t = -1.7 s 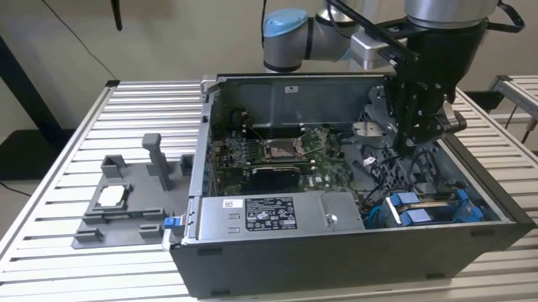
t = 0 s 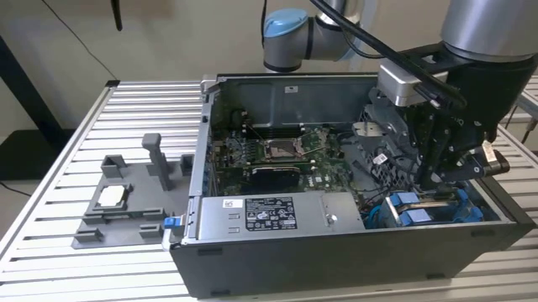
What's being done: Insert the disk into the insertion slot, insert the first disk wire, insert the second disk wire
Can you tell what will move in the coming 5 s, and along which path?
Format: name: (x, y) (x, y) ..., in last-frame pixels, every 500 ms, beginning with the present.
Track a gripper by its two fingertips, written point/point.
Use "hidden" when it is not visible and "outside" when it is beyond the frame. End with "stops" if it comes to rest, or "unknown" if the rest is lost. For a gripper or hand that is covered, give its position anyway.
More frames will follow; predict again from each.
gripper: (422, 181)/(425, 185) (426, 186)/(429, 190) (422, 180)/(425, 183) (427, 181)/(429, 185) (429, 184)/(431, 187) (427, 187)/(429, 191) (433, 188)/(436, 192) (432, 186)/(435, 189) (430, 184)/(432, 188) stops

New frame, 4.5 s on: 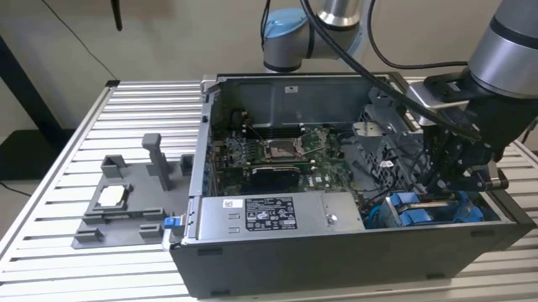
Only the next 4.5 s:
gripper: (429, 186)/(431, 190) (428, 187)/(430, 191) (428, 188)/(430, 191) (427, 189)/(429, 193) (426, 190)/(429, 194) (425, 190)/(430, 197) (425, 187)/(432, 199) (430, 181)/(437, 193) (434, 174)/(441, 187) (438, 168)/(446, 181)

